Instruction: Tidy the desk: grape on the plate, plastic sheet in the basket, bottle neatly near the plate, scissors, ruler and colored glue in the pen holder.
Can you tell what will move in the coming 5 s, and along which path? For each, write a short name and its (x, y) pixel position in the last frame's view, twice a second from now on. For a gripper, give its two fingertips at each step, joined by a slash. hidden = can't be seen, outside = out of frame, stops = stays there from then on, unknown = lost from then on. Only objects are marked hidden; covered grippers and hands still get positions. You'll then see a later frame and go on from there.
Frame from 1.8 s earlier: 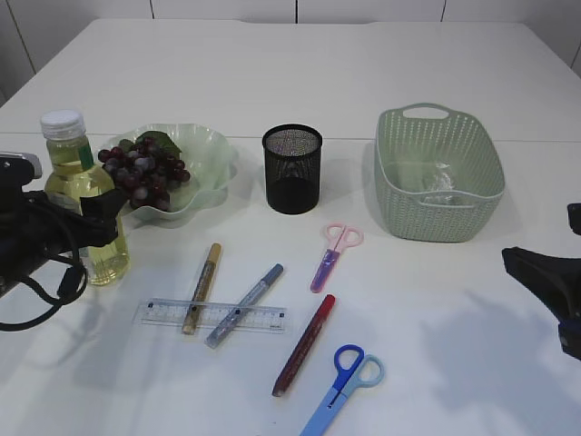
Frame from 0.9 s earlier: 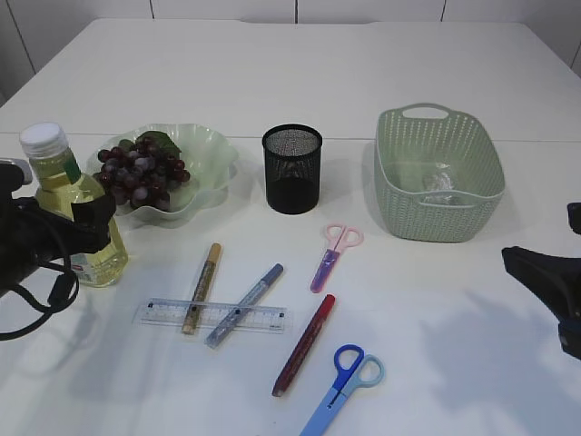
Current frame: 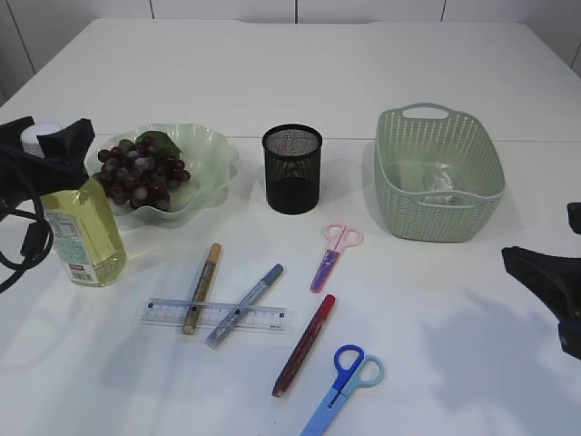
robot's left gripper: (46, 128)/(93, 130) (17, 83)/(66, 84) outside/(23, 49) outside outside outside outside outside outside outside outside
robot's right gripper: (510, 259)/(566, 217) (513, 268)/(568, 226) (554, 276)/outside (569, 403)/outside outside outside outside outside outside outside outside

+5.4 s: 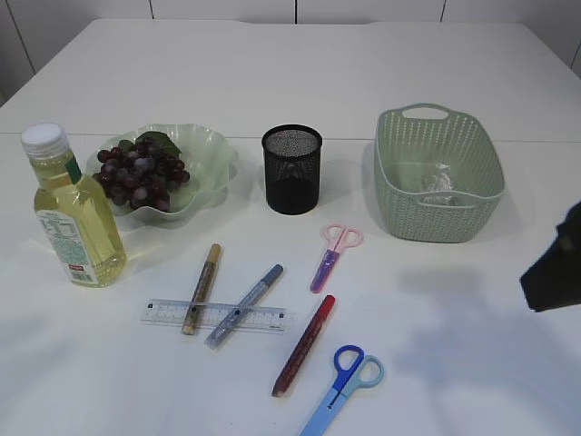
robot's right gripper: (527, 292)/outside (428, 243)/(480, 247) (412, 247)/(465, 258) (364, 204)/(410, 223) (362, 187)/(409, 200) (341, 211)/(385, 224) (332, 214)/(373, 225) (316, 226)/(355, 236) (311, 229)/(348, 239) (309, 232)/(347, 242) (306, 233)/(344, 243)

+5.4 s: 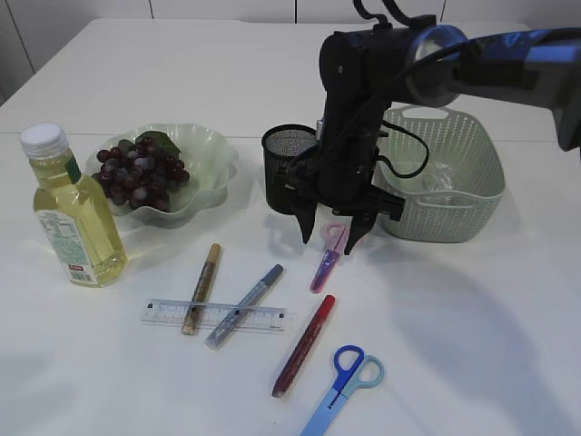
robot's right gripper: (307, 239)/(344, 249) (306, 250)/(343, 260) (310, 255)/(346, 265) (311, 256)/(347, 266) (311, 258)/(347, 268) (313, 259)/(349, 269) (313, 261)/(349, 271) (314, 261)/(350, 271) (315, 263)/(351, 272) (314, 263)/(349, 273) (319, 264)/(346, 271)

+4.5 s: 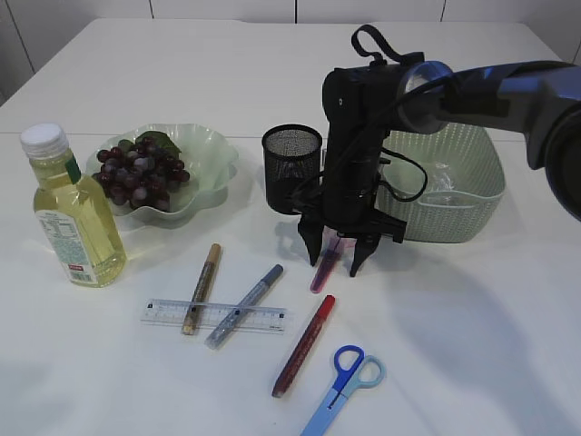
small pink scissors: (334, 253) (335, 253) (336, 254) (337, 254) (336, 254) (335, 255) (333, 255) (333, 255) (333, 249) (334, 236) (329, 214)
robot's right gripper: (314, 263)/(349, 273) (318, 264)/(346, 271) (324, 265)/(341, 270) (325, 266)/(339, 269) (325, 266)/(339, 269) (323, 268)/(337, 269) (323, 269)/(337, 269) (325, 266)/(339, 266) (326, 258)/(340, 256) (326, 247)/(340, 245) (325, 234)/(339, 230)

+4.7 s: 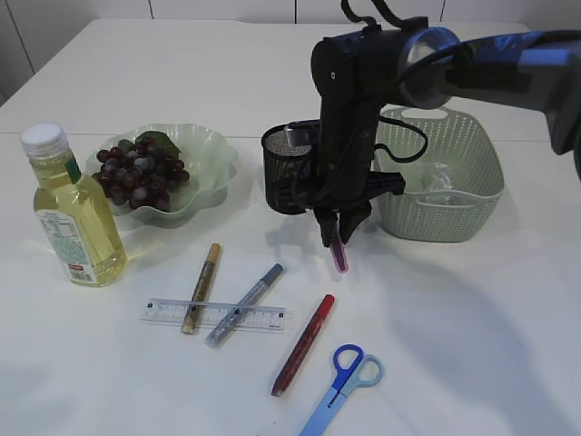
small pink scissors: (333, 229) (326, 202) (319, 175) (313, 148) (285, 83) (274, 31) (273, 30) (273, 32) (277, 36) (280, 52) (289, 53)
robot's right gripper: (325, 242)/(339, 239) (322, 227)/(335, 223) (314, 200)/(327, 195) (306, 154)/(320, 149) (280, 99)/(293, 93) (273, 38)/(286, 32) (275, 31)/(287, 24) (266, 29)/(278, 23) (272, 58)/(284, 52) (275, 77)/(287, 71) (282, 79)/(294, 74)

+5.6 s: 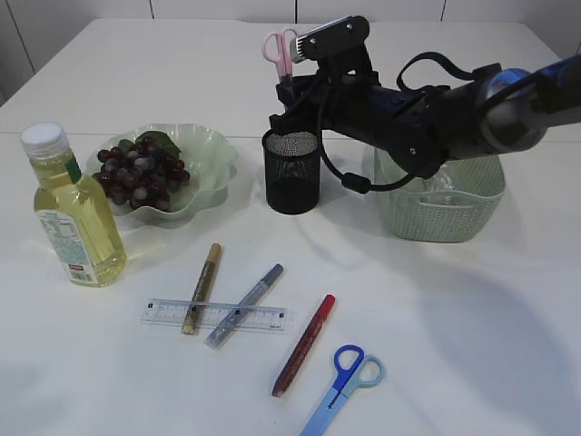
small pink scissors: (285, 73) (283, 88) (283, 88) (284, 113) (285, 137) (285, 156) stops
robot's right gripper: (279, 94)/(290, 89) (277, 108)/(288, 102) (277, 108)/(288, 102) (277, 108)/(289, 102) (278, 108)/(291, 102) (280, 113)/(294, 107) (292, 107)/(307, 101) (362, 85)/(382, 85) (402, 154)/(435, 158) (374, 181)/(422, 191) (422, 162)/(470, 165)

